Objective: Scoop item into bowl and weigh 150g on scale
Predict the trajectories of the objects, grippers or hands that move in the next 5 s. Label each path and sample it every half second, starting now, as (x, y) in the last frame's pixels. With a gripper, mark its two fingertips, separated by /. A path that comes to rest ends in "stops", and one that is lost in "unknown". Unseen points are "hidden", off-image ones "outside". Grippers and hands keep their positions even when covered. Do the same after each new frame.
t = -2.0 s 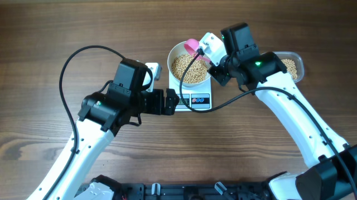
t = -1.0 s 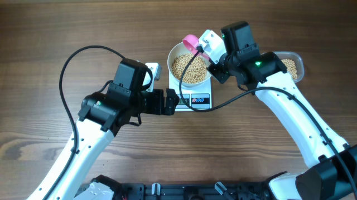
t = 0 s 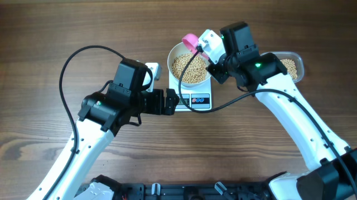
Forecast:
pink measuring scoop: (195, 46) (197, 46) (200, 49) (192, 55) (226, 41) (259, 28) (279, 34) (288, 51) (286, 60) (282, 64) (277, 67)
robot's right gripper: (213, 59)/(213, 59) (213, 60)/(213, 60) (217, 63)/(217, 62) (208, 68)/(208, 68) (209, 63)/(210, 63) (250, 46)/(250, 46) (290, 52)/(290, 52) (294, 68)/(295, 68) (291, 74)/(292, 74) (288, 78)/(288, 78) (280, 79)/(280, 79)

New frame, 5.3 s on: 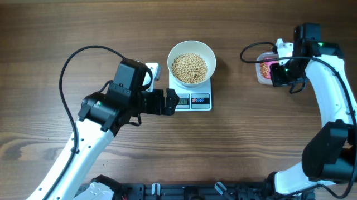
pink measuring scoop: (273, 68) (274, 69) (276, 67) (278, 64) (284, 58) (280, 48) (263, 39) (211, 44) (195, 54) stops
robot's right gripper: (276, 81)/(276, 81) (278, 81)/(279, 81) (281, 78)/(281, 78) (284, 77)/(284, 77) (295, 72)/(295, 72) (291, 66)/(291, 66) (279, 55)/(279, 55) (229, 61)/(229, 61) (212, 68)/(212, 68) (216, 65)/(216, 65) (215, 66)/(215, 66)

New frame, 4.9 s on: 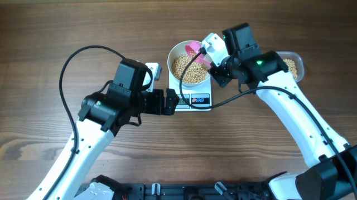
pink measuring scoop: (197, 53) (197, 52) (198, 50) (197, 49) (195, 48) (191, 48) (194, 45) (217, 40) (264, 34) (284, 50) (285, 64)
robot's right gripper: (214, 66)/(215, 66) (216, 65)/(216, 65) (215, 63)/(215, 63) (215, 63)/(215, 62) (214, 62)/(214, 61) (210, 60)/(210, 60) (210, 59)/(210, 59) (233, 48)/(233, 48) (277, 45)/(278, 45) (289, 66)/(289, 66) (290, 74)/(290, 74)

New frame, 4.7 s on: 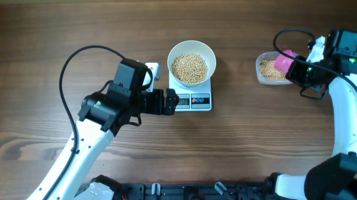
pink measuring scoop: (286, 62) (284, 64) (276, 70) (273, 72) stops
robot's right gripper: (288, 75)/(288, 75) (286, 75)/(286, 75) (278, 72)/(285, 77) (271, 67)/(292, 83) (284, 58)/(309, 74) (304, 54)/(332, 71) (315, 52)/(346, 70) (314, 54)/(345, 73) (314, 54)/(345, 73) (314, 54)/(345, 73) (313, 57)/(344, 75)

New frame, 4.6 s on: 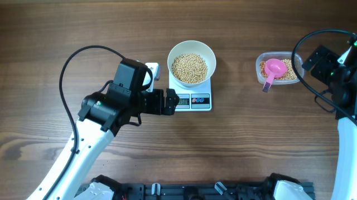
robot's right gripper: (314, 54)/(345, 73) (313, 57)/(344, 75) (313, 74)/(346, 92) (301, 98)/(333, 111) (283, 93)/(315, 99) (275, 97)/(307, 101) (262, 100)/(293, 100) (259, 102)/(289, 101) stops

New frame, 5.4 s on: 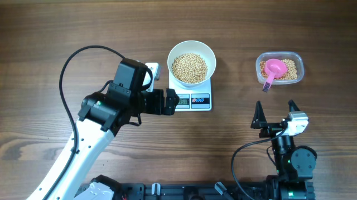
robot's left gripper: (151, 97)/(178, 100) (149, 102)/(177, 105) (146, 105)/(174, 107) (111, 97)/(142, 95) (94, 106)/(126, 106) (88, 102)/(121, 102) (83, 103)/(116, 103) (86, 100)/(118, 100) (96, 99)/(126, 102) (103, 105)/(131, 107) (98, 106)/(127, 106)

